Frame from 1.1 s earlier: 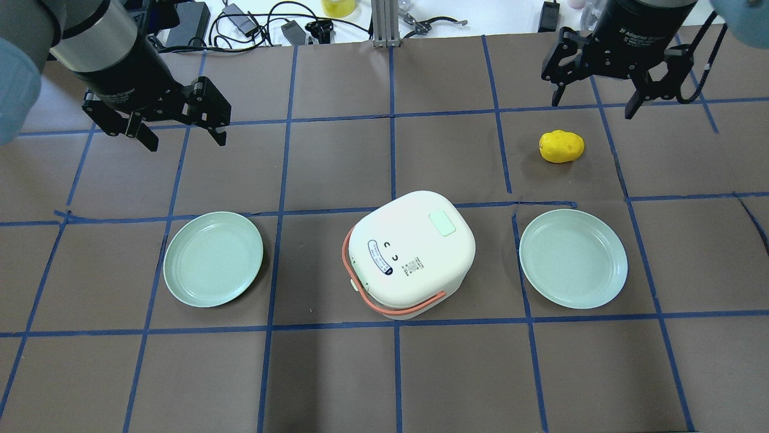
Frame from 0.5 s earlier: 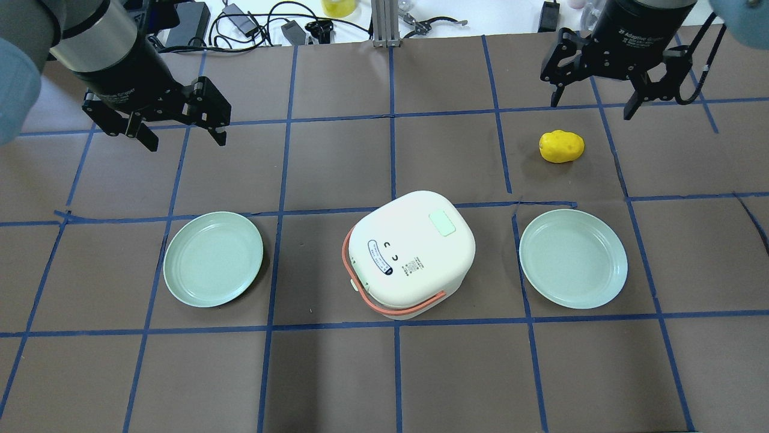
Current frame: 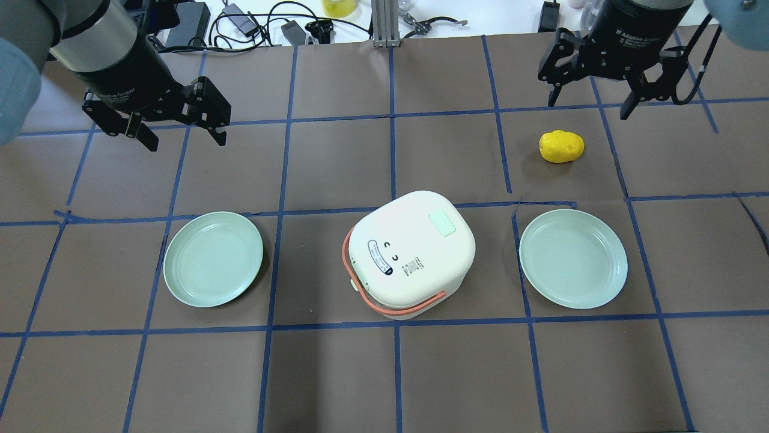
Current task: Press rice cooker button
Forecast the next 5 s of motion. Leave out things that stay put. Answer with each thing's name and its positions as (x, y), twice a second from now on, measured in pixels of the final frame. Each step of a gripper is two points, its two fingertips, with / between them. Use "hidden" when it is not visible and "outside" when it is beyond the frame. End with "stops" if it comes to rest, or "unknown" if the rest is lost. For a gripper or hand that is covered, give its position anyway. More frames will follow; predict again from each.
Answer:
white rice cooker lid: (412, 248) (412, 248) (412, 248) (412, 248) (412, 248) (412, 248) (412, 248) (412, 248) (412, 248) (407, 248) (390, 247)
robot's right gripper: (555, 101)/(621, 113) (555, 100)/(621, 113) (556, 100)/(622, 113) (555, 101)/(621, 113) (517, 116)/(567, 123) (485, 165)/(485, 165) (458, 193)/(458, 193) (447, 210)/(447, 210) (446, 219)/(446, 219) (446, 222)/(446, 222) (434, 197)/(436, 197)

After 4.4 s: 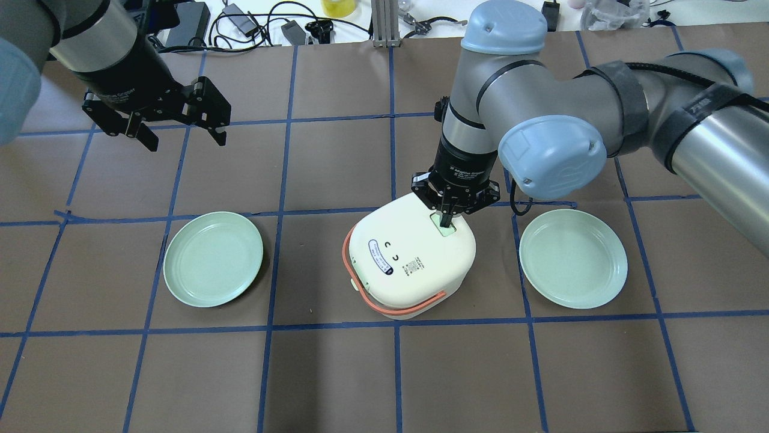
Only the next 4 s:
white rice cooker lid: (412, 248) (395, 247) (378, 246) (365, 245) stops
robot's right gripper: (446, 222)/(446, 222) (438, 210)/(440, 210) (415, 151)/(455, 161) (457, 120)/(516, 133) (528, 110)/(590, 118) (539, 117)/(604, 120) (529, 118)/(594, 122) (536, 115)/(601, 118) (536, 117)/(602, 121)

